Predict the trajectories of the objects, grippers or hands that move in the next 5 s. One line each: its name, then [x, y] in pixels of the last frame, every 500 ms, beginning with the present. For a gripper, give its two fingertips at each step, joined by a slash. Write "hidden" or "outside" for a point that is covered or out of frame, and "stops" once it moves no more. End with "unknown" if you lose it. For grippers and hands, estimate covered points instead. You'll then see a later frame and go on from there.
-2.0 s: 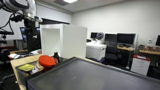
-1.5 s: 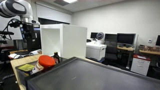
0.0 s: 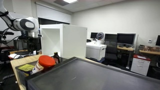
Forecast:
mayonnaise bottle with blue cap: hidden hidden hidden hidden hidden hidden hidden hidden hidden [36, 60] [36, 56]
gripper: [37, 55]/[32, 54] [39, 58]/[34, 57] [41, 59]/[37, 58] [43, 59]/[38, 58] [44, 59]/[39, 58] [45, 60]/[39, 59] [44, 62]/[39, 61] [44, 63]/[39, 62] [43, 63]/[38, 62] [41, 60]/[37, 59] [40, 57]/[37, 55]

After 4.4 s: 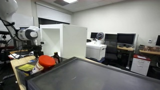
mayonnaise bottle with blue cap: [36, 61] [36, 57] [36, 53] [34, 52] [29, 53] [24, 53] [22, 47] [20, 42] [19, 39] [22, 33] [28, 26]
gripper: [41, 61]/[38, 60] [40, 57]/[37, 56] [41, 54]/[38, 52] [40, 53]/[37, 51] [35, 54]/[31, 52] [32, 52]/[26, 51] [30, 46]/[24, 45] [26, 42]/[19, 41] [26, 39]/[19, 37] [29, 32]/[22, 30] [34, 25]/[28, 23]

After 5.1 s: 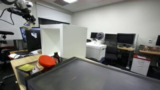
mayonnaise bottle with blue cap: [28, 25] [34, 21] [38, 18] [41, 17] [44, 18] [46, 17] [49, 16] [49, 17] [48, 16] stops
gripper: [34, 24]/[29, 22] [39, 20]/[35, 18] [42, 18]/[38, 16] [45, 17]/[41, 16] [47, 17]/[44, 16] [50, 17]/[48, 16] [52, 16]/[50, 15] [52, 17]/[50, 15] [51, 15]/[49, 14] [50, 14]/[48, 14] [50, 14]/[48, 13]

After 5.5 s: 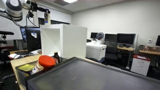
gripper: [50, 13]/[48, 12] [50, 12]/[47, 11] [51, 10]/[49, 11] [52, 10]/[50, 11] [53, 12]/[50, 14] [45, 12]/[41, 14] [43, 11]/[40, 13] [42, 14]/[39, 16] [38, 14]/[34, 16] [33, 14]/[30, 15] [34, 15]/[32, 17]

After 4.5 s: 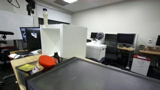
gripper: [33, 13]/[30, 15] [34, 16]/[32, 17] [36, 20]/[36, 22] [37, 19]/[38, 21] [40, 17]/[41, 19] [42, 17]/[43, 18] [44, 17]/[45, 18] [45, 17]/[45, 18] [45, 16]/[46, 18] [46, 15]/[46, 17] [47, 16]/[46, 18]

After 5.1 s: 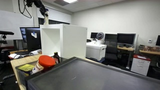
mayonnaise bottle with blue cap: [46, 17] [45, 17] [44, 17] [43, 16] [42, 16] [41, 15] [40, 18] [39, 22] [38, 27] [39, 31] [41, 35]
gripper: [47, 16]/[46, 18] [47, 17]/[46, 19] [45, 17]/[44, 18] [44, 16]/[43, 18] [43, 15]/[42, 17] [42, 15]/[41, 16] [41, 18]/[41, 20] [39, 23]/[39, 24] [38, 28]/[38, 29] [40, 33]/[40, 33] [42, 37]/[41, 36]

